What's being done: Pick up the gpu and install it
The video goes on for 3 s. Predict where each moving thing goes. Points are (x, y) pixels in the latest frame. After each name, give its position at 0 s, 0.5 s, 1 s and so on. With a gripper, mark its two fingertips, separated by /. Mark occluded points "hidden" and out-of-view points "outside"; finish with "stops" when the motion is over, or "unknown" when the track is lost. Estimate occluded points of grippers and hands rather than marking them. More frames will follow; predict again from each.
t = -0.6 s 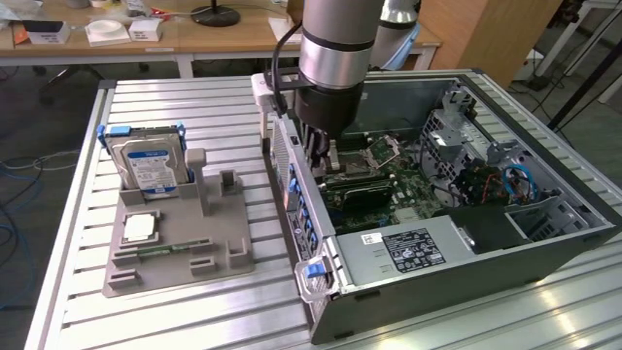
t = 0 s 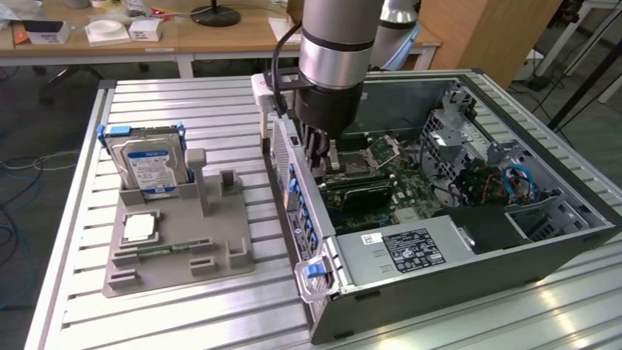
gripper: (313, 184)/(313, 185) (313, 186)/(313, 186) (320, 186)/(320, 186) (332, 184)/(332, 184) (342, 182)/(342, 182) (350, 181)/(351, 181) (352, 180)/(352, 181)

